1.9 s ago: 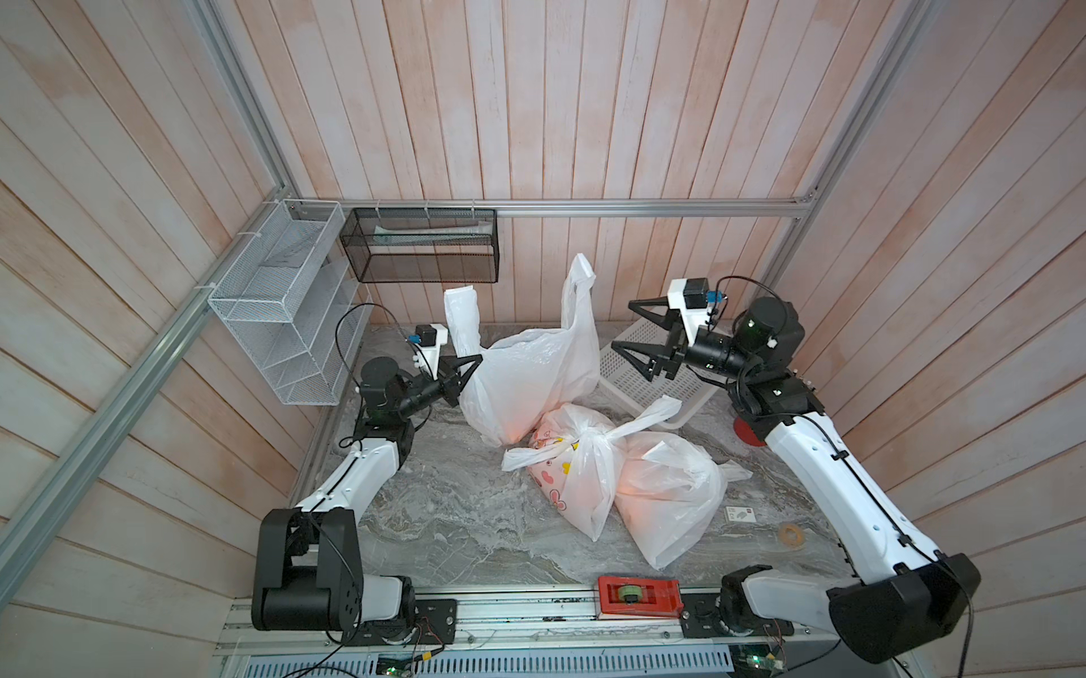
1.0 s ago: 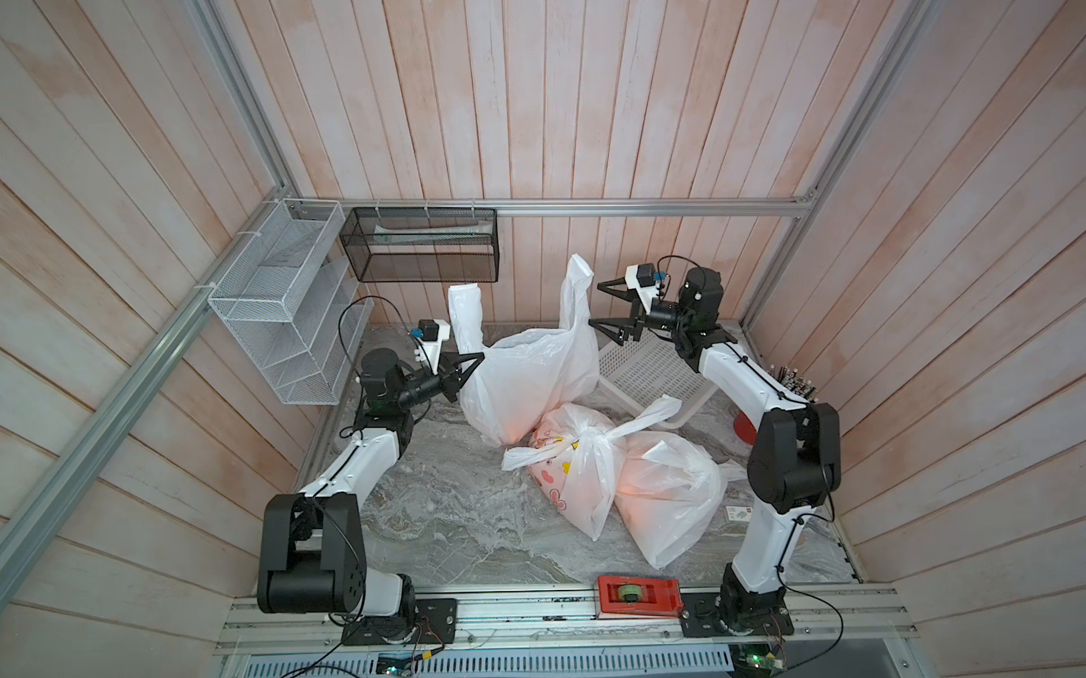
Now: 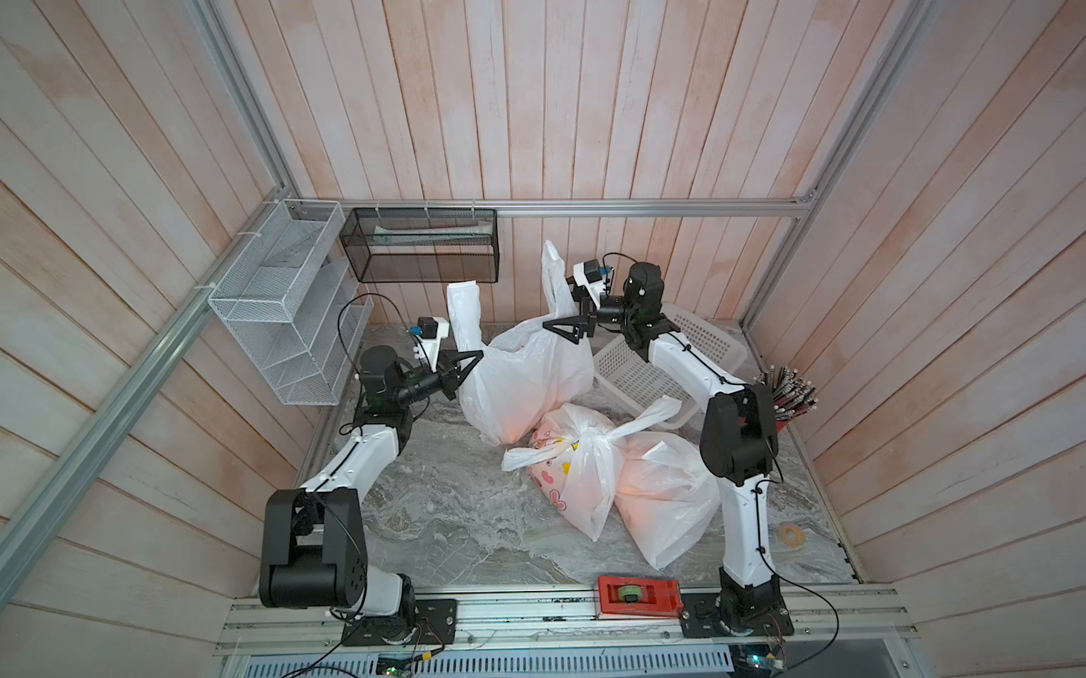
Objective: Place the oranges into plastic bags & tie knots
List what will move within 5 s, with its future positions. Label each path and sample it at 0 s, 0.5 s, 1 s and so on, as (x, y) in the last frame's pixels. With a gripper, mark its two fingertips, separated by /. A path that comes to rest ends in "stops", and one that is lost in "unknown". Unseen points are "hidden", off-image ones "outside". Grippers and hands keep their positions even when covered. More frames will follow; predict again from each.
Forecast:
white plastic bag of oranges: (523, 368) (523, 371) (526, 378) (528, 384) stops
robot's left gripper: (482, 353)/(482, 353) (481, 357)/(481, 357) (483, 363)/(483, 363) (500, 350)/(505, 355) (505, 351)/(505, 351) (517, 359)/(521, 365) (525, 355)/(532, 367) (528, 350)/(535, 363) (530, 351)/(530, 351) stops
robot's right gripper: (542, 324)/(544, 291) (548, 310)/(548, 310) (560, 335)/(560, 334) (557, 344)/(557, 343) (555, 344)/(555, 343) (539, 346)/(539, 345) (537, 347)/(538, 346) (535, 351)/(535, 350) (532, 354)/(532, 353) (562, 353)/(572, 317) (561, 342)/(564, 324)

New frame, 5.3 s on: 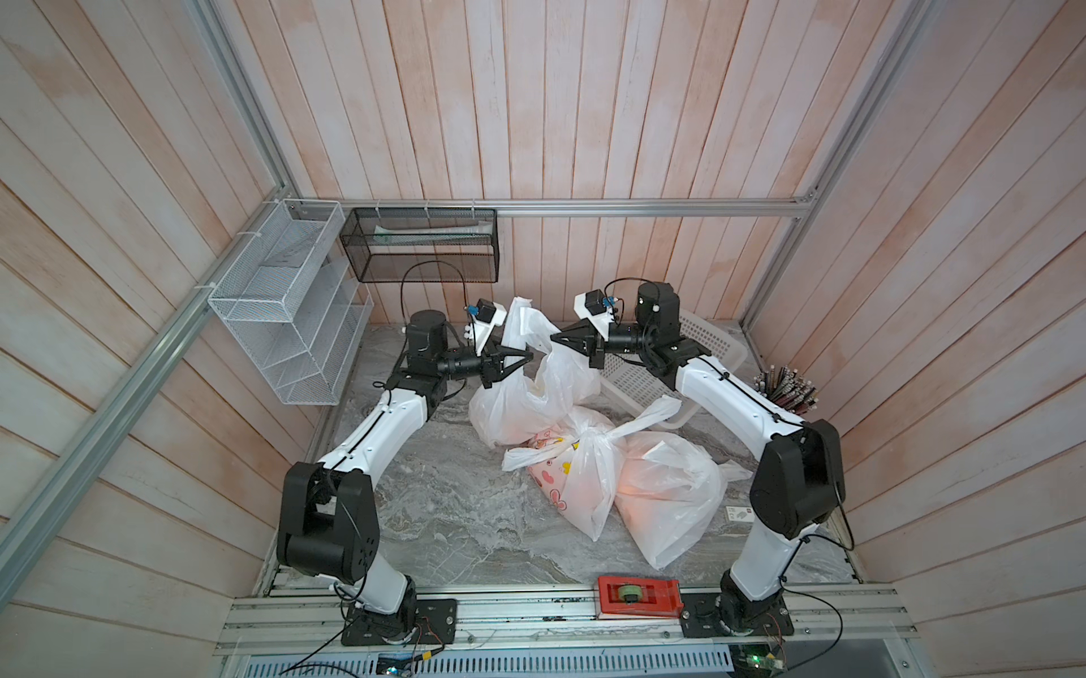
robot's left gripper: (529, 351)/(533, 356) (529, 347)/(537, 361) (529, 346)/(538, 363) (533, 350)/(537, 357) (536, 355)/(536, 355) (536, 361)/(536, 361) (535, 360)/(537, 364) (532, 358)/(535, 365) (531, 357)/(531, 357) (512, 353)/(524, 370) (517, 347)/(547, 376)
robot's right gripper: (550, 337)/(550, 336) (537, 349)/(537, 348) (535, 358)/(535, 357) (535, 362)/(535, 361) (554, 357)/(556, 336) (536, 317)/(536, 281) (518, 316)/(518, 315) (531, 317)/(531, 316) (549, 331)/(549, 330) (555, 316)/(555, 315) (554, 316)/(554, 315)

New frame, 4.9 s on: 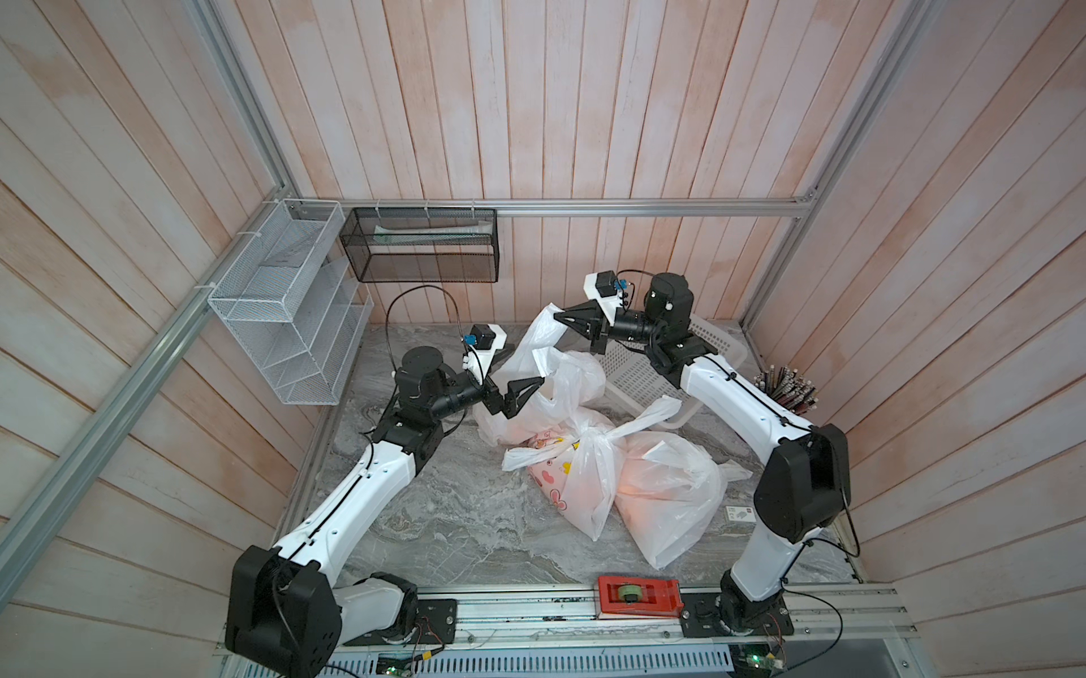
robot's left gripper: (516, 349)/(542, 379) (528, 336)/(562, 354) (520, 342)/(554, 360) (508, 340)/(537, 362) (527, 353)/(537, 365) (532, 348)/(533, 349) stops
robot's right gripper: (554, 316)/(554, 315) (553, 316)/(554, 315) (553, 317)/(553, 316) (552, 320)/(552, 319) (552, 319)/(552, 318) (558, 322)/(558, 321) (558, 362)/(558, 361) (598, 331)/(602, 306) (561, 307)/(567, 276) (549, 354)/(549, 318) (534, 360)/(539, 327)

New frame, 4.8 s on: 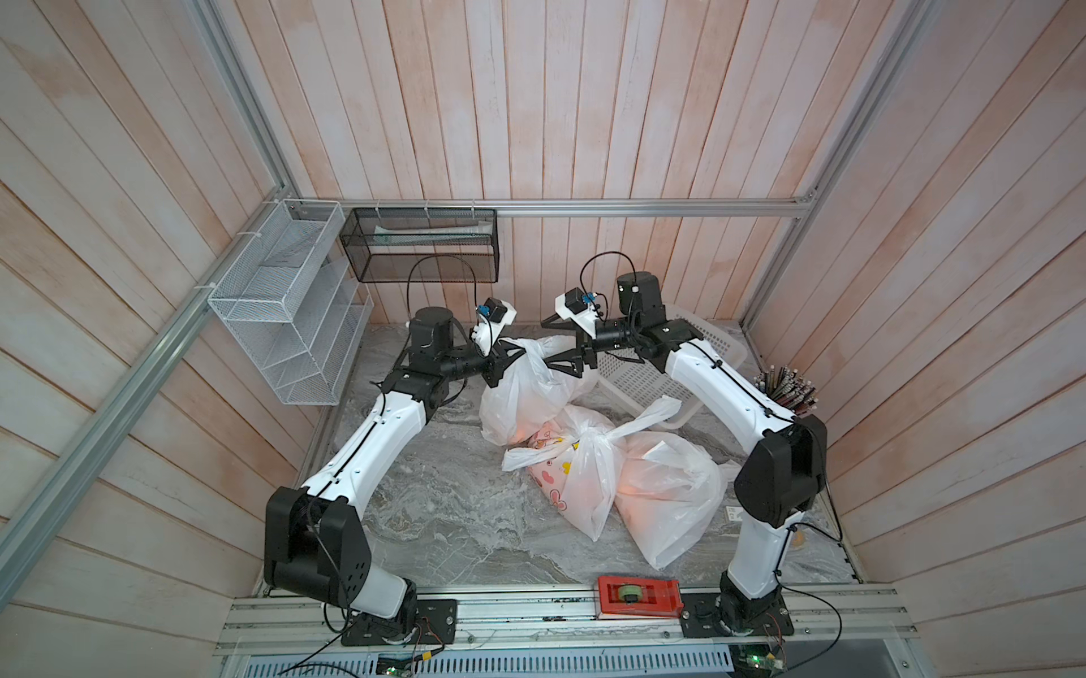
white plastic bag of oranges: (535, 386) (535, 390) (534, 392) (533, 392) (531, 392) (530, 392) (530, 393) (528, 395) (525, 401) (521, 410) (521, 412)
robot's left gripper: (529, 347)/(529, 347) (533, 352)/(533, 352) (533, 353)/(533, 353) (534, 353)/(534, 353) (528, 357)/(528, 357) (525, 353)/(525, 353) (526, 354)/(526, 354) (531, 358)/(531, 358) (541, 354)/(541, 354) (520, 345)/(542, 359) (484, 362)/(503, 367)
robot's right gripper: (539, 363)/(541, 326) (531, 358)/(536, 335) (529, 349)/(530, 346) (546, 342)/(554, 327) (568, 337)/(582, 301) (544, 350)/(555, 315) (531, 368)/(540, 338) (518, 360)/(525, 340) (512, 357)/(515, 350) stops

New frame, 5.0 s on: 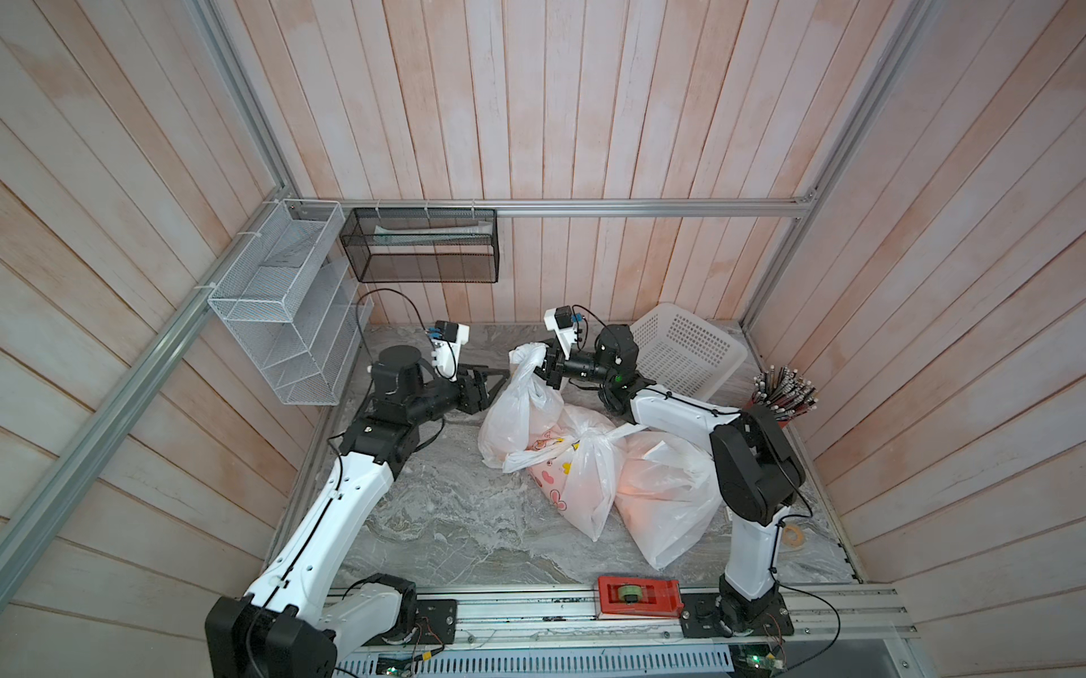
robot's left gripper: (490, 368)/(508, 373) (525, 388)/(539, 390) (473, 380)/(495, 382) (497, 379)/(501, 368) (505, 372)/(505, 360) (512, 366)/(512, 357) (511, 360)/(511, 360) stops
robot's right gripper: (513, 355)/(514, 351) (513, 355)/(515, 350) (515, 352)/(517, 347) (512, 355)/(514, 350) (511, 357)/(513, 351) (510, 359)/(511, 353) (510, 357)/(512, 352) (526, 368)/(534, 349) (549, 359)/(570, 335) (493, 408)/(525, 389) (507, 398)/(516, 393)

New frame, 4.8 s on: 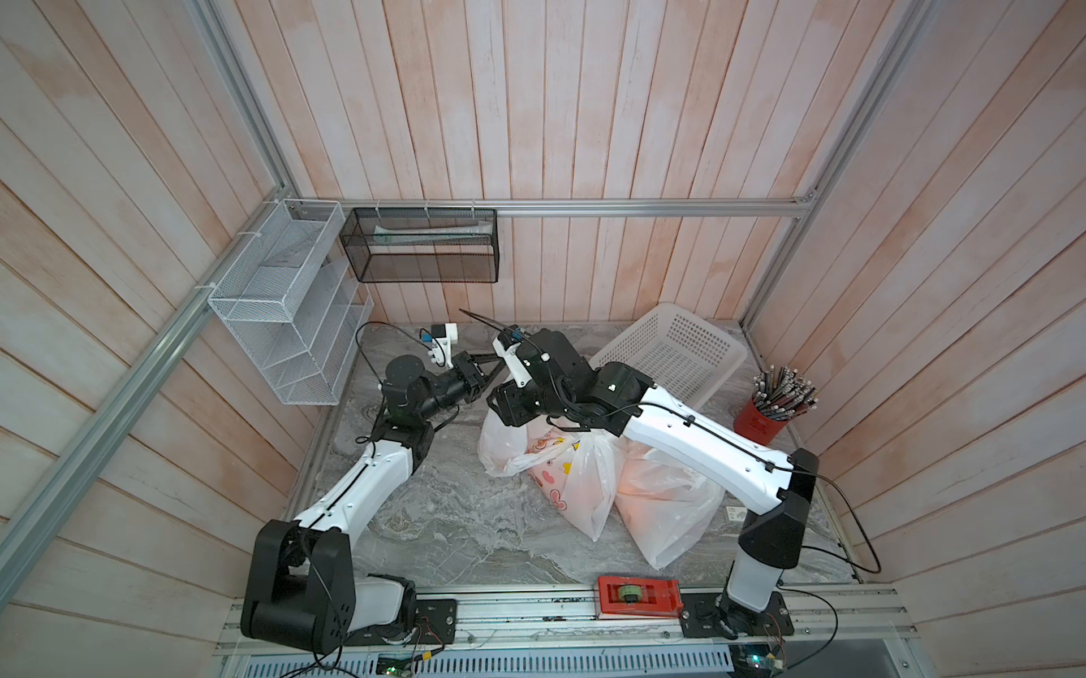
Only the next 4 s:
robot's left gripper: (507, 356)/(507, 356) (494, 353)/(494, 353) (472, 358)/(472, 358) (460, 402)/(460, 402) (436, 401)/(453, 391) (370, 395)/(408, 380) (357, 431)/(394, 413) (368, 423)/(406, 410) (388, 418)/(424, 413)
robot's right gripper: (489, 401)/(514, 389) (529, 398)/(530, 397) (596, 385)/(597, 385) (624, 394)/(625, 394) (622, 379)/(652, 376) (703, 378)/(747, 385) (711, 410)/(753, 418) (701, 412)/(742, 415) (690, 409)/(730, 409)

